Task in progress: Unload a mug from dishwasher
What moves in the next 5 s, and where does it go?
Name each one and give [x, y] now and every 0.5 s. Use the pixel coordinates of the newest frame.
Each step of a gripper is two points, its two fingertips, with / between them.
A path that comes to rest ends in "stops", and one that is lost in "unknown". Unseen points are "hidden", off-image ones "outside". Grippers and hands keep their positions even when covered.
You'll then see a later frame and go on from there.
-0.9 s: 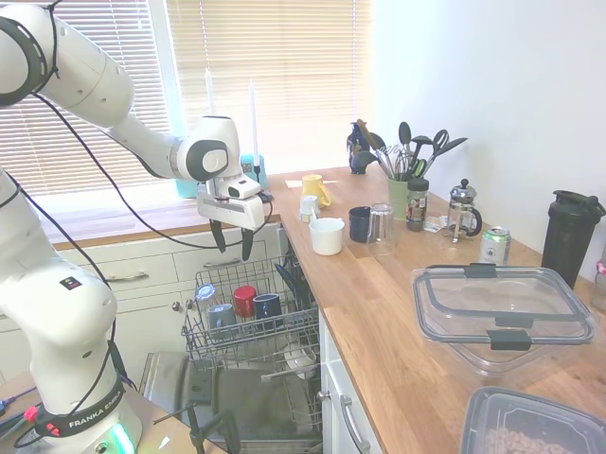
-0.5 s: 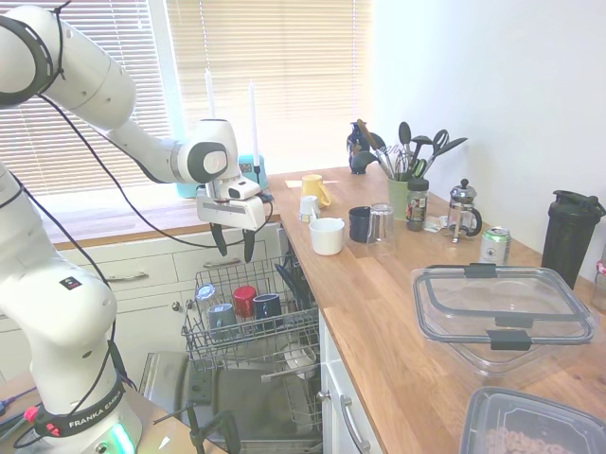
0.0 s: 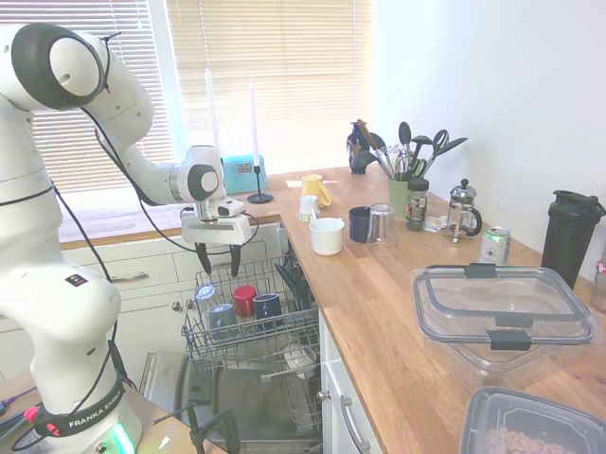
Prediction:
gripper: [236, 272]/[212, 271] [229, 290]/[205, 289] [226, 310]/[201, 309] [229, 318]/[204, 319] [235, 325]/[210, 327] [238, 329]/[213, 331] [240, 325]/[217, 324] [234, 325]/[212, 323] [227, 329]/[206, 325] [224, 331]/[213, 328] [220, 331]/[215, 329]

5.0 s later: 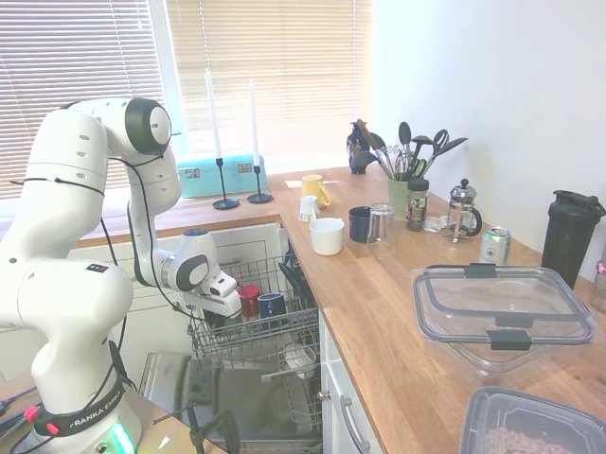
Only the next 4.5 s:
gray-blue mug: [228, 321] [229, 314] [235, 291] [242, 260] [261, 228] [279, 223] [298, 219] [304, 219] [308, 220] [312, 222]
gripper: [220, 331]/[215, 329] [219, 322]/[218, 322] [227, 302]/[226, 302] [233, 271]/[232, 270] [253, 240]/[252, 239] [274, 229]/[272, 229] [286, 228]/[284, 228] [296, 232]/[294, 232] [303, 232]/[302, 232] [305, 232]/[303, 231]

